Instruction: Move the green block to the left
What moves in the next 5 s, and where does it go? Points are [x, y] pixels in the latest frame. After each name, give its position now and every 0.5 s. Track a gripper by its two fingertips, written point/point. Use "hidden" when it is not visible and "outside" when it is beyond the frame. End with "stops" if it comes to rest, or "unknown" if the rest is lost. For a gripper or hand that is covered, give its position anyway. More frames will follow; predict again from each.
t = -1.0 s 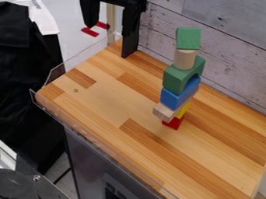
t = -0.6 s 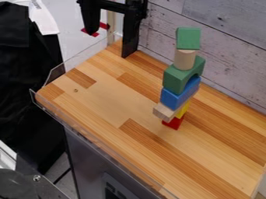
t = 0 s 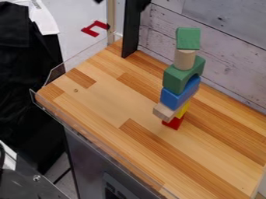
green triangular block: [188, 39] [188, 39] [188, 39] [188, 39] [188, 39] [189, 39] [194, 41] [192, 41] [166, 0] [139, 24] [112, 48]
black robot gripper: [98, 3]/[140, 11] outside outside [171, 0]/[219, 3] [171, 15]/[217, 20] [172, 32]/[214, 37] [180, 38]/[209, 41] [178, 38]/[207, 41] outside outside outside

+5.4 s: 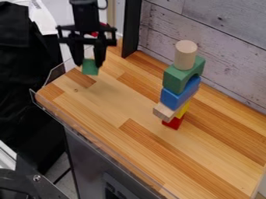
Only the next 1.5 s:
green triangular block: [90, 67] [95, 88] [97, 92] [97, 93]
black robot gripper: [79, 65]/[99, 67] [85, 88]/[104, 87] [83, 77]/[110, 78] [87, 38]/[123, 44]

